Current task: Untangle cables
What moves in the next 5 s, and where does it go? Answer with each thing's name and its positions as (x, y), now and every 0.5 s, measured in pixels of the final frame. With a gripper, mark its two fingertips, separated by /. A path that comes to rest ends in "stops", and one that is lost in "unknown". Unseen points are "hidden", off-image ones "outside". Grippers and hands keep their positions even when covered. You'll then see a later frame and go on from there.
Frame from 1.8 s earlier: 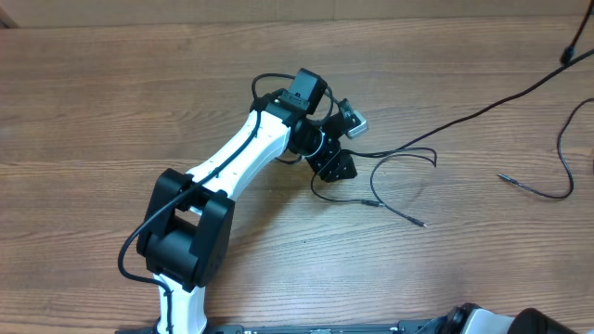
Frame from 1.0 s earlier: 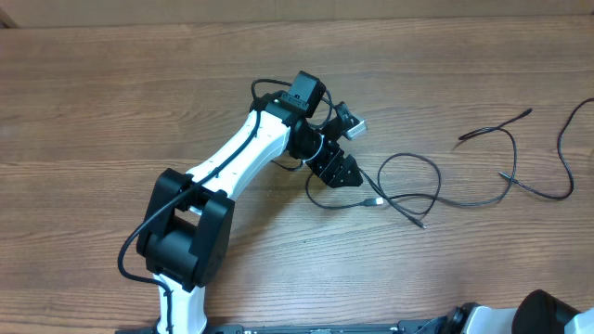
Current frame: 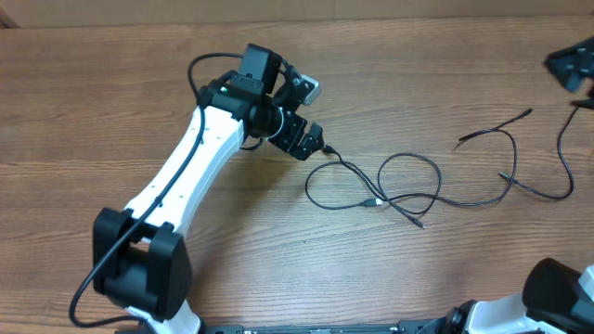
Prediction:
long black USB cable: (441, 171) (441, 171) (441, 171) (440, 169) (439, 166) (437, 160) (432, 152) (424, 145) (414, 138) (468, 96) (509, 70)
thin black USB cable: (373, 186) (373, 186) (373, 186) (373, 186) (373, 186) (373, 186) (373, 186) (373, 185) (373, 183) (406, 160) (430, 166)
robot's left gripper: (287, 124)/(322, 145) (222, 118)/(264, 127) stops
robot's right gripper: (545, 62)/(589, 87) (439, 147)/(479, 171) (434, 173)/(470, 200) (442, 179)/(469, 217) (445, 185)/(463, 215) (458, 157)/(461, 162) (441, 145)/(457, 171) (456, 156)/(480, 189) (439, 154)/(439, 154) outside outside

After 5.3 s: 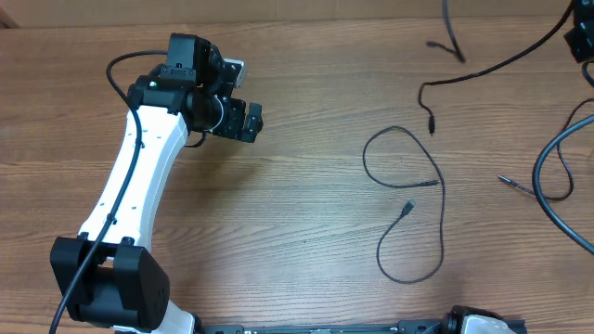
long black USB cable: (492, 58) hidden (574, 215) (570, 215) (565, 204) (562, 193) (561, 188) stops
thin black USB cable: (408, 202) (408, 202) (408, 202) (408, 202) (408, 202) (408, 202) (408, 202) (408, 202) (414, 179) (419, 155) (437, 127)
robot's right gripper: outside outside outside outside outside (583, 91)/outside (460, 144)/(501, 166) (422, 200)/(457, 226) (413, 221)/(441, 244) (398, 202)/(398, 202) (462, 70)/(462, 70)

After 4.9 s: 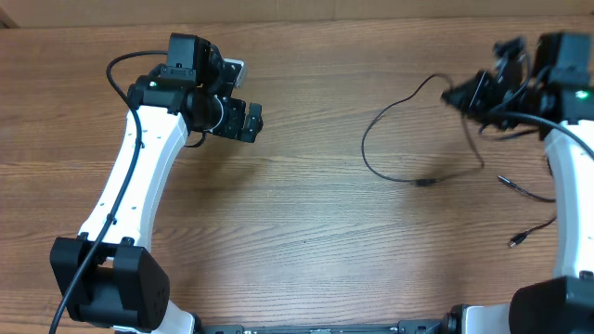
thin black USB cable: (423, 136) (493, 92) (533, 87) (528, 132) (522, 143) stops
robot's right gripper: (447, 92)/(447, 92) outside outside (586, 75)/outside (522, 34)/(575, 59) (418, 91)/(475, 100) (406, 105)/(460, 115) (399, 79)/(452, 87) (440, 127)/(490, 129) (445, 163)/(492, 156) (435, 182)/(477, 184)

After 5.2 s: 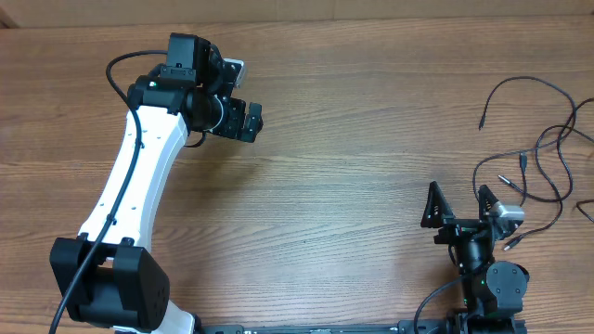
robot's left gripper: (219, 117)/(261, 125) (219, 117)/(261, 126) (219, 117)/(261, 126) (232, 69)/(279, 88) (173, 116)/(235, 137) (165, 177)/(218, 186) (167, 193)/(217, 198) stops

